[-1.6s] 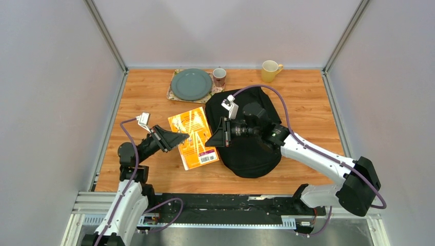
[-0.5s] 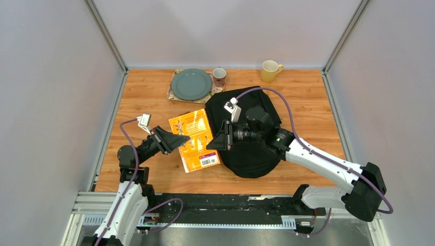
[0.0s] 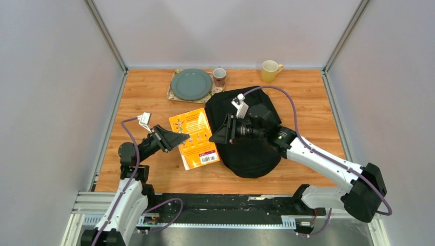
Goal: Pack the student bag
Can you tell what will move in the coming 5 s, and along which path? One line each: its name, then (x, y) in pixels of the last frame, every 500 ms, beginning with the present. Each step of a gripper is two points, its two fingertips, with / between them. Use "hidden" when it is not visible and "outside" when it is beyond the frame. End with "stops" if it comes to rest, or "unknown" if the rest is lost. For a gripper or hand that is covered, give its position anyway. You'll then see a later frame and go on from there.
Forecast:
orange book: (194, 139) (191, 131) (187, 125) (181, 121) (186, 119) (222, 111) (274, 105) (296, 104) (293, 106) (290, 106) (292, 110)
robot's left gripper: (188, 134)/(188, 134) (186, 129)/(186, 130) (180, 121)/(180, 121) (173, 120)/(173, 119) (173, 120)/(172, 119) (180, 120)/(183, 118) (207, 133)/(218, 138) (230, 140)/(241, 151) (239, 138)/(248, 153) (247, 142)/(247, 142) (234, 134)/(242, 148)
robot's right gripper: (210, 139)/(214, 139) (218, 129)/(229, 131) (225, 129)/(235, 132) (200, 142)/(209, 143) (190, 133)/(193, 133) (210, 129)/(212, 129) (276, 125)/(278, 126) (291, 119)/(293, 120) (291, 123)/(293, 123) (295, 124)/(298, 125) (289, 125)/(292, 126)

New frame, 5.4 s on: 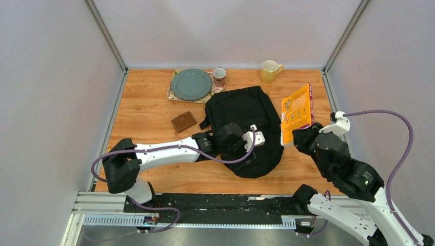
orange book: (297, 116) (296, 120) (298, 121) (299, 123) (301, 124) (301, 125) (301, 126) (301, 126) (303, 128) (302, 140) (282, 152)
robot's left gripper: (244, 148)/(250, 163) (256, 162)/(259, 175) (256, 166)/(256, 166) (259, 160)/(262, 170) (259, 161)/(260, 166) (258, 158)/(261, 169) (259, 159)/(262, 171) (259, 162)/(259, 163) (262, 156)/(262, 156) (260, 120)/(260, 120) (262, 115)/(262, 115)
robot's right gripper: (295, 131)/(297, 132) (294, 135)/(296, 136) (295, 136)/(297, 137) (297, 137)/(299, 138) (298, 139)/(300, 140) (299, 140)/(301, 141) (299, 140)/(301, 141) (299, 141)/(301, 142) (300, 141)/(302, 142) (305, 154)/(307, 156) (286, 169)/(287, 170)

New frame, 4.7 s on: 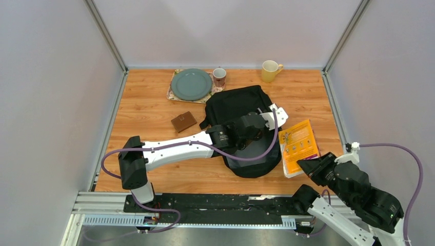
orange book: (299, 148) (267, 155) (252, 148) (247, 132) hidden hidden hidden hidden hidden hidden hidden
robot's left gripper: (262, 117)/(262, 117) (263, 114)/(263, 114) (262, 116)/(262, 116) (261, 119)/(261, 119) (258, 124)/(258, 124) (258, 124)/(258, 124) (258, 125)/(258, 125) (252, 133)/(252, 133) (258, 150)/(258, 150) (251, 164)/(251, 164) (248, 160)/(255, 171)
robot's right gripper: (299, 162)/(301, 163) (273, 172)/(274, 173) (251, 152)/(252, 153) (252, 139)/(253, 141) (251, 131)/(254, 138) (256, 138)/(259, 143) (254, 137)/(254, 138) (263, 141)/(268, 146) (281, 148)/(287, 155) (281, 146)/(289, 153) (284, 135)/(295, 145)

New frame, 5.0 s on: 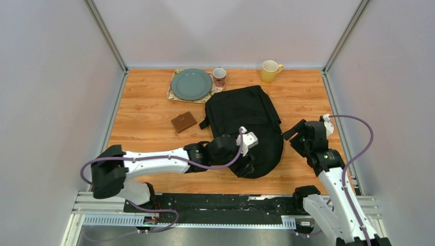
black backpack: (245, 131) (245, 131) (245, 131) (243, 132) (242, 133) (239, 135) (236, 137) (236, 137) (237, 138) (241, 135) (245, 130)
robot's left gripper: (246, 158)/(254, 169) (210, 154)/(222, 161) (209, 155)/(221, 156) (218, 161)/(228, 159) (226, 158)/(226, 158) (208, 157)/(208, 157) (196, 167)/(207, 168) (206, 169)/(215, 168) (210, 170)/(215, 169) (212, 146)/(212, 146) (196, 132)/(205, 130)
robot's right gripper: (285, 134)/(295, 144) (284, 124)/(294, 133) (279, 119)/(290, 127) (277, 121)/(287, 129) (276, 122)/(286, 130) (272, 133)/(281, 141) (266, 129)/(278, 138) (259, 125)/(273, 133) (262, 128)/(263, 129) (269, 141)/(269, 141) (264, 146)/(271, 156)

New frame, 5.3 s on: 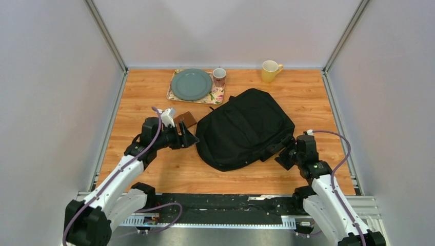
robot's left gripper: (188, 140)/(198, 139) (184, 149)/(195, 148) (192, 142)/(205, 146) (228, 146)/(241, 156) (241, 152)/(250, 158) (247, 155)/(253, 158) (249, 157)/(254, 159) (245, 156)/(250, 157) (248, 154)/(252, 154) (248, 155)/(252, 156) (251, 156)/(252, 156)

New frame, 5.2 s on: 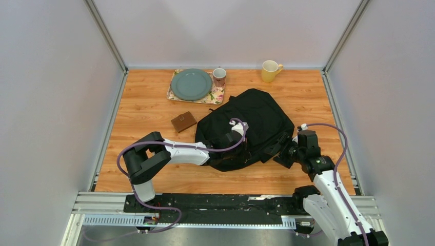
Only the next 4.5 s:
robot's left gripper: (251, 156)/(251, 156) (248, 154)/(248, 154) (247, 155)/(247, 155) (245, 156)/(245, 156) (232, 156)/(232, 156) (225, 164)/(225, 164) (243, 181)/(243, 181) (250, 179)/(250, 179) (247, 175)/(247, 175) (246, 176)/(246, 176)
robot's right gripper: (264, 150)/(273, 158) (259, 155)/(266, 164) (256, 151)/(262, 160) (253, 153)/(256, 157) (256, 152)/(257, 153) (263, 150)/(264, 150) (267, 147)/(268, 148) (265, 140)/(281, 145) (258, 162)/(269, 171) (253, 162)/(261, 172)

